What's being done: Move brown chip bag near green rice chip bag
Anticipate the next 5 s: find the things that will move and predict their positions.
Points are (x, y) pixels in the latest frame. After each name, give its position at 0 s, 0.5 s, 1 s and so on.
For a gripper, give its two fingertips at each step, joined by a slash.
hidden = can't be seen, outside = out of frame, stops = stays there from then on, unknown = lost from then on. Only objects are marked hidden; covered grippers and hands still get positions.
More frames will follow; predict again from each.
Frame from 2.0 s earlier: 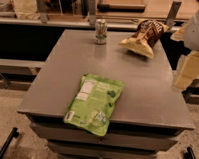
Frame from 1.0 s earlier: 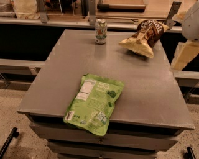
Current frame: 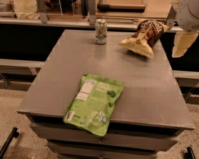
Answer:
robot gripper: (171, 3)/(176, 57) (166, 1)/(184, 47) (160, 1)/(184, 43) (150, 10)/(174, 48) (148, 14)/(169, 52) (144, 16)/(167, 52) (140, 19)/(165, 52) (135, 23)/(159, 52) (135, 27)/(156, 52) (135, 32)/(152, 50) (136, 36)/(149, 48)

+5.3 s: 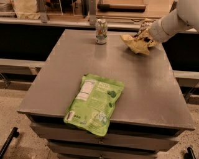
brown chip bag: (143, 37) (147, 34) (151, 31) (154, 31) (155, 39) (156, 44) (148, 47) (138, 52) (133, 62) (132, 72) (132, 73)
robot gripper: (137, 39)/(147, 46) (142, 36)/(151, 43) (146, 33)/(156, 39) (150, 33)/(160, 39) (155, 38)/(164, 46) (157, 42)/(166, 50) (151, 46)/(160, 54) (143, 54)/(151, 61) (138, 58)/(147, 65) (132, 54)/(149, 66) (130, 42)/(153, 66)

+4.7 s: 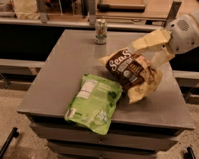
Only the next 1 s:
robot gripper: (129, 49)/(152, 66) (135, 35)/(157, 63) (149, 17)/(168, 55)

